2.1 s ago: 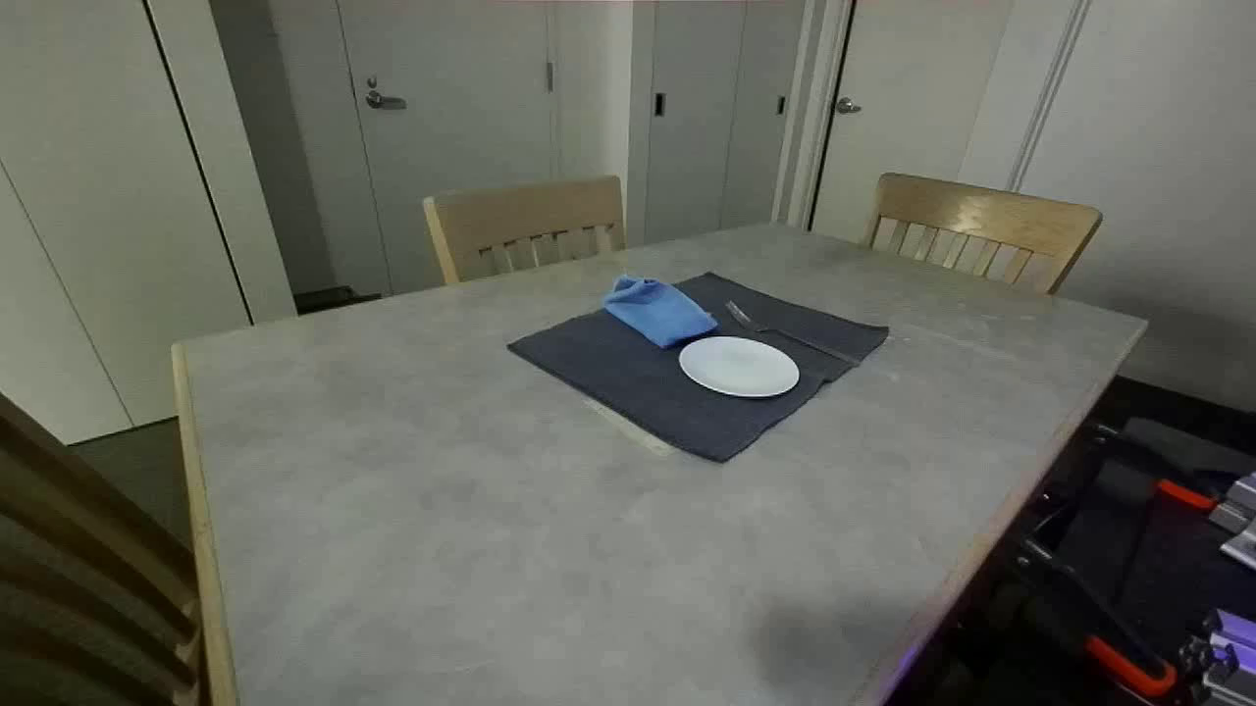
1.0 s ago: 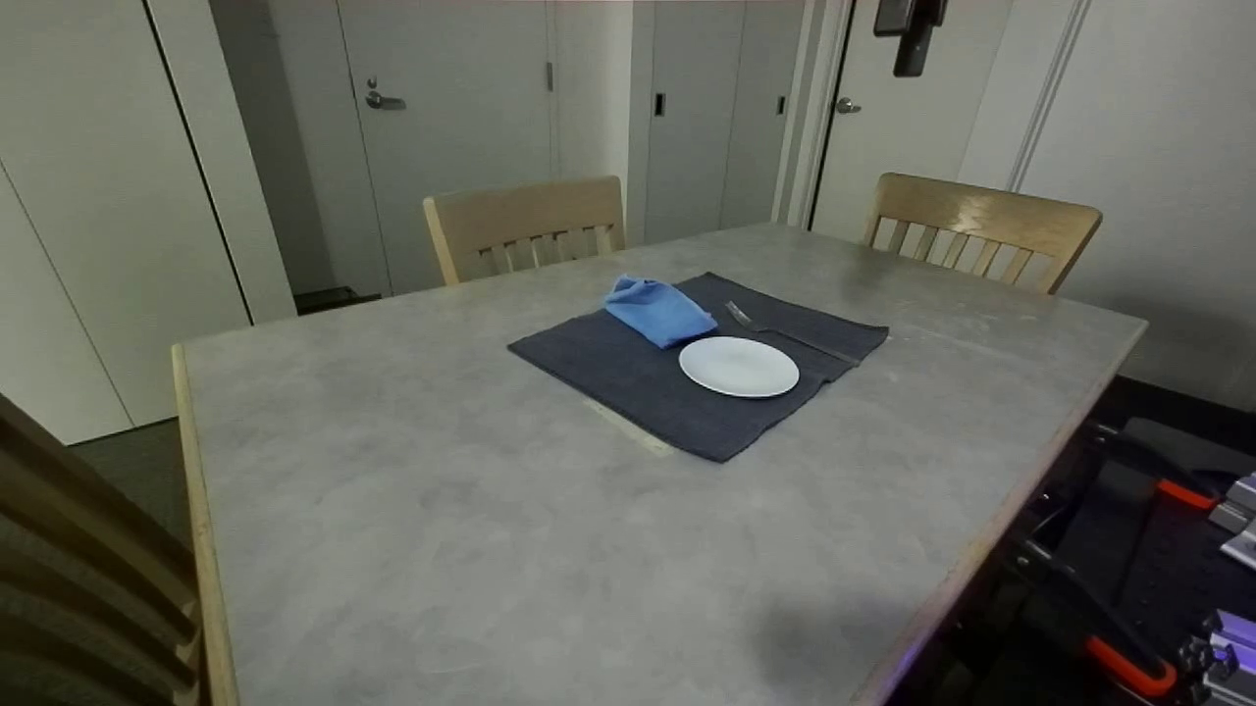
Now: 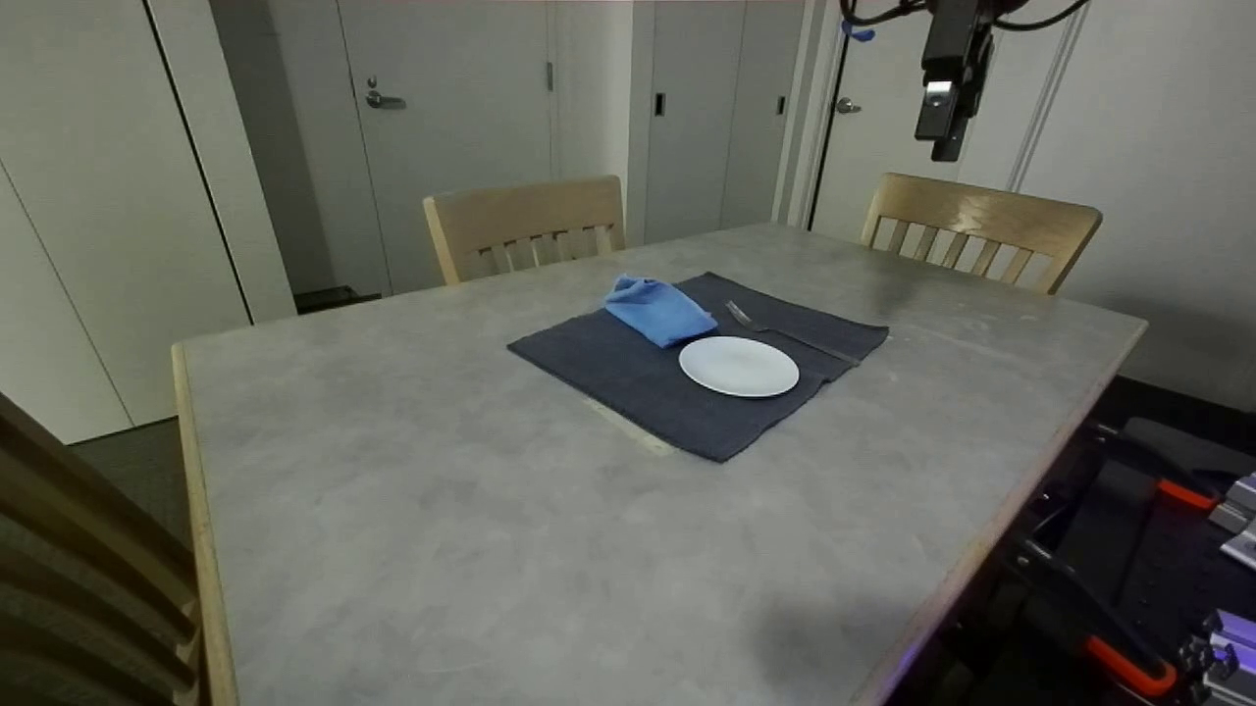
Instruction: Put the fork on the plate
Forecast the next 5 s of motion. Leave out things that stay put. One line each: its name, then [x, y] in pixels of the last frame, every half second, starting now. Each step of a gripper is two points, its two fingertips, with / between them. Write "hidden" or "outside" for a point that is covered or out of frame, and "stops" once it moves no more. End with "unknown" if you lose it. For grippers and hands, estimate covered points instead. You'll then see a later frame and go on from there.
gripper: [941, 159]/[930, 141] [952, 177]/[940, 157] [948, 214]/[935, 199] [908, 252]/[897, 264] [888, 295]/[875, 318] [873, 300]/[859, 326] [837, 327]/[825, 358] [819, 292]/[806, 322] [832, 318]/[817, 348] [813, 328]/[792, 356] [802, 321]/[778, 348]

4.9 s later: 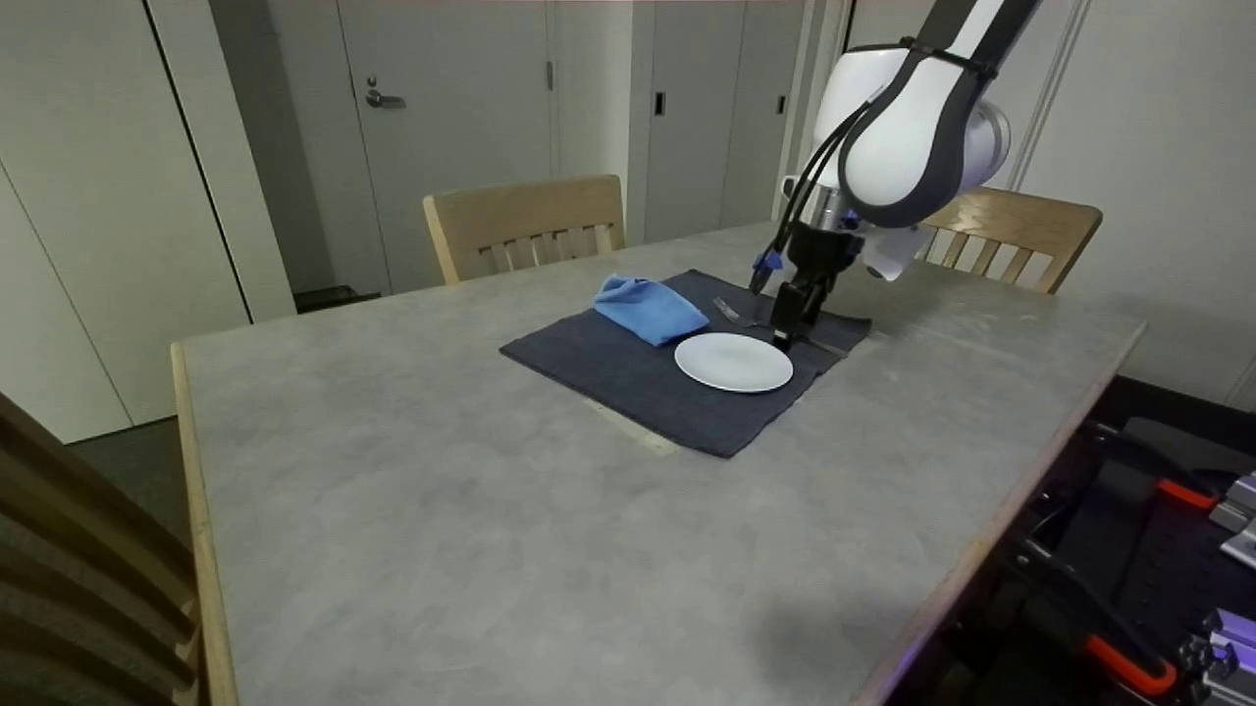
gripper: [804, 323]/[781, 350] [804, 321]/[778, 346] [809, 323]/[781, 348] [814, 324]/[784, 348] [820, 322]/[790, 346] [807, 327]/[776, 349] [797, 333]/[778, 346] [786, 335]/[782, 337] [785, 329]/[781, 331] [786, 312]/[783, 313] [808, 344]/[807, 345]

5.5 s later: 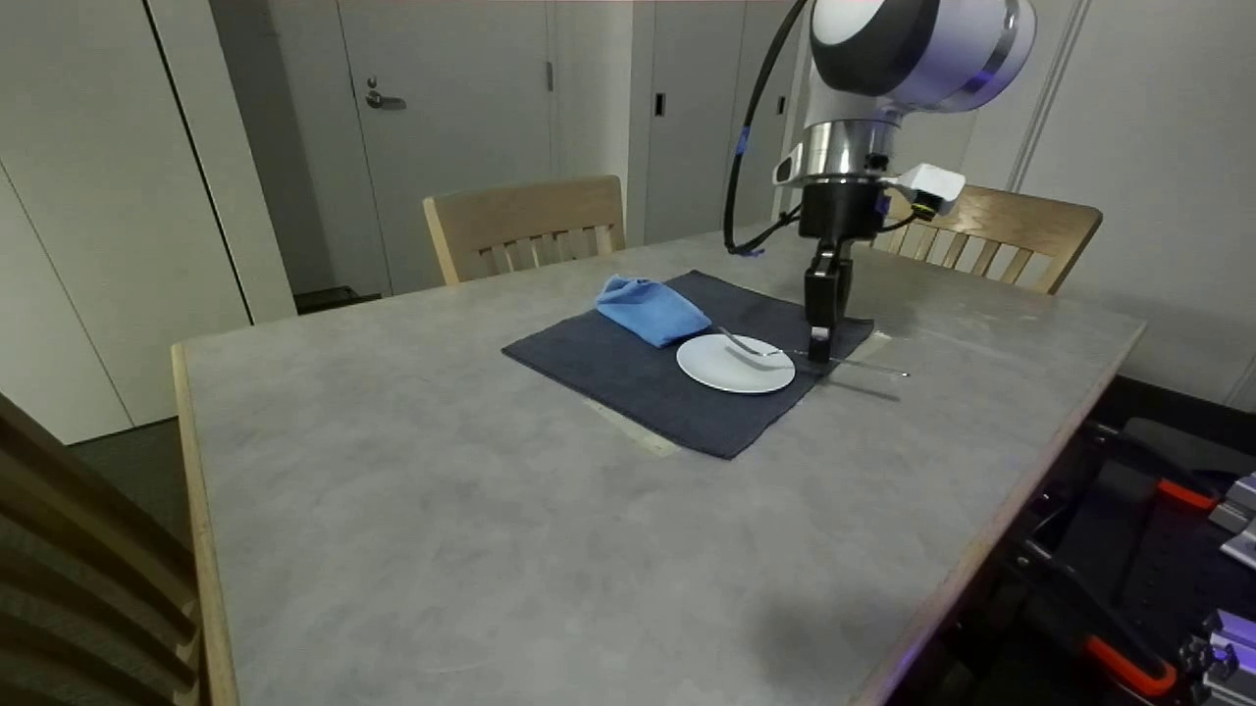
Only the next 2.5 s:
silver fork: [807, 355] [779, 354] [756, 369] stops
gripper: [821, 359]/[820, 361] [790, 355]/[788, 357] [766, 371]/[764, 374] stops

